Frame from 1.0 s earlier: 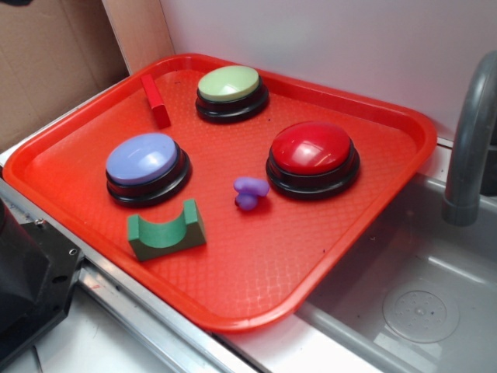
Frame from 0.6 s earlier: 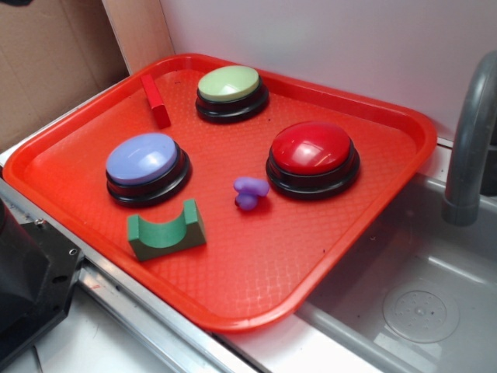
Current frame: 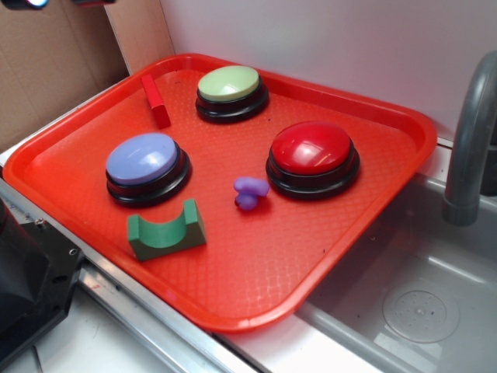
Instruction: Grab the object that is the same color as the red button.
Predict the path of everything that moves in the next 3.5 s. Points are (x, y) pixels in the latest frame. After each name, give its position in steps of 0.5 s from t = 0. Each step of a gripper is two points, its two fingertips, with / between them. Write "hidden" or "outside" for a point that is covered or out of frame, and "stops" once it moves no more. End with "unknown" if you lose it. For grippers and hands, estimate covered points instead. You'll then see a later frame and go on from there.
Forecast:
red rectangular block: (155, 101) (155, 101) (155, 101) (155, 101) (155, 101) (158, 101) (157, 81) (154, 56)
robot's right gripper: (49, 12)/(105, 6) (96, 37)/(155, 21) (111, 64)/(162, 46) (125, 96)/(171, 76) (132, 117)/(175, 98) (150, 115)/(185, 101) (156, 94)/(181, 86) (155, 55)/(185, 47)

